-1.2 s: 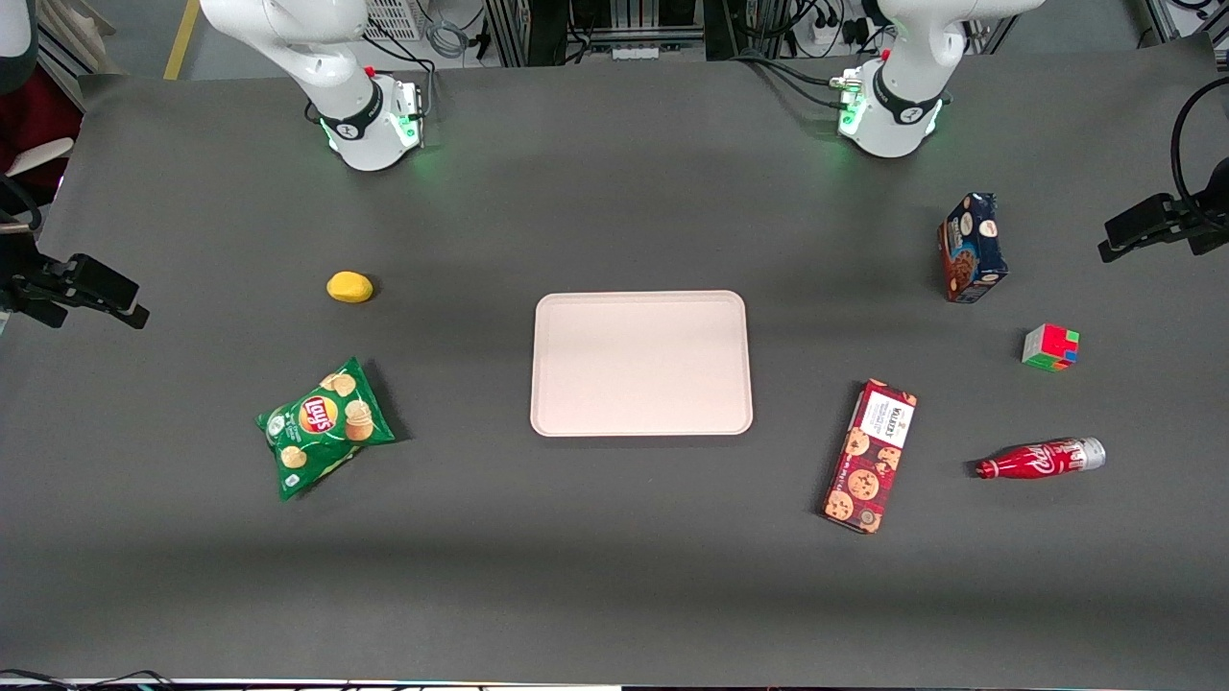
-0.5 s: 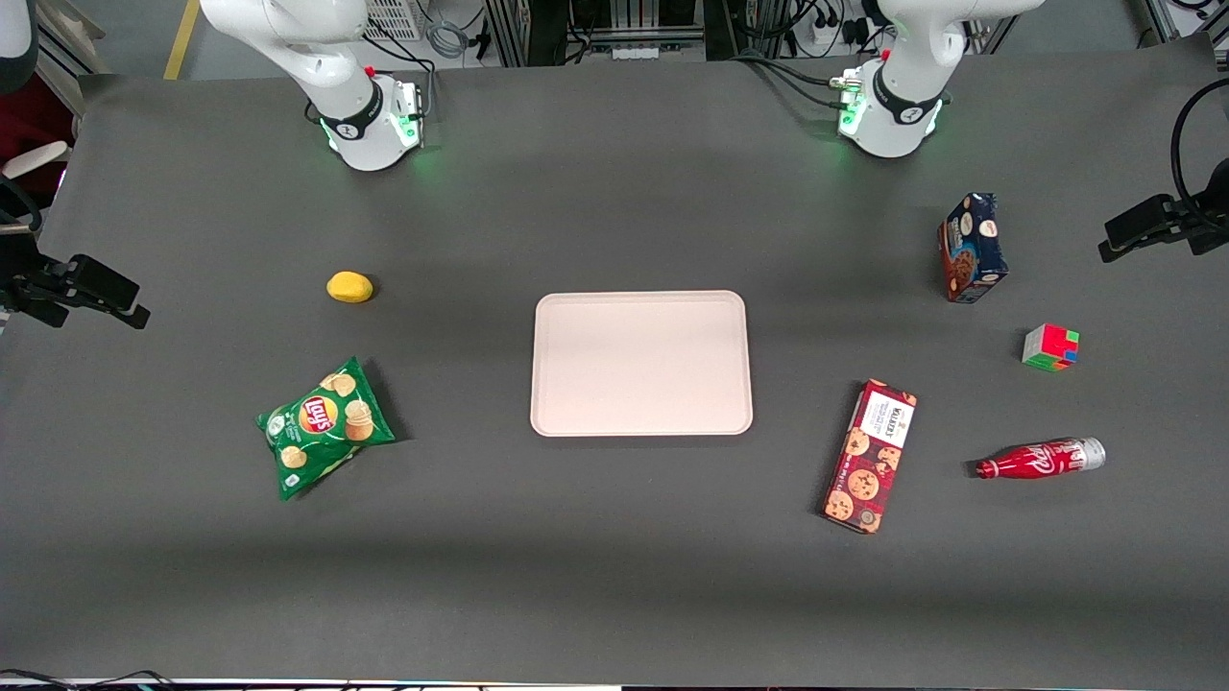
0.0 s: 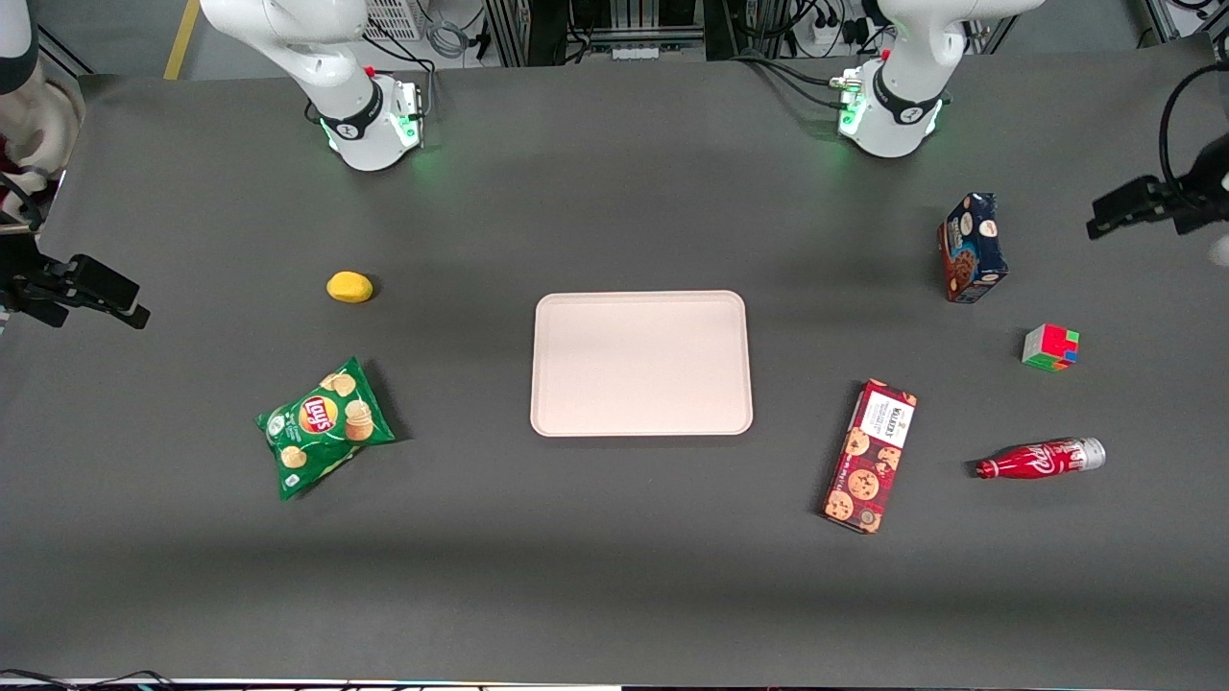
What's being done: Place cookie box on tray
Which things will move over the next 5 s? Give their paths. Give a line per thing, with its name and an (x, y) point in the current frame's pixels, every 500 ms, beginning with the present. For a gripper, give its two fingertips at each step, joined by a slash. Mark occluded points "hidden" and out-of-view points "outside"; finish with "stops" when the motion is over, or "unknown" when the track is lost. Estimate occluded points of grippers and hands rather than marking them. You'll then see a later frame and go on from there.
blue cookie box: (972, 248) (972, 248) (972, 248) (972, 248) (976, 249) (996, 254) (1009, 250) (911, 250) (779, 305) (738, 358) (734, 374)
right gripper: (1089, 232)/(1095, 207) (1042, 215)/(1046, 193) (991, 233)/(994, 214) (968, 243)/(970, 226) (968, 248)/(970, 230) (990, 250)/(992, 230) (1008, 251)/(1010, 227) (909, 256)/(911, 230) (777, 318)/(779, 296) (735, 364)/(737, 344) (728, 370)/(730, 351)

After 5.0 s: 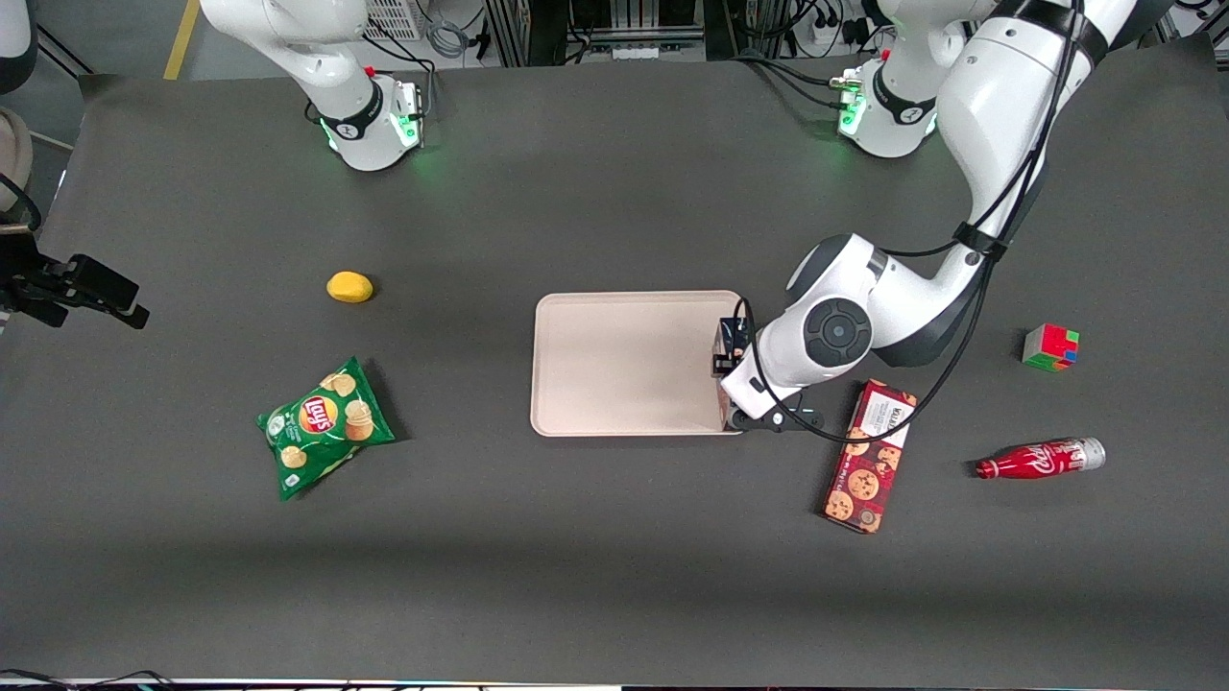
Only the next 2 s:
right gripper: (728, 370)/(730, 351) (745, 365)/(747, 345) (922, 260)/(919, 235) (995, 208)/(990, 182) (979, 208)/(976, 181)

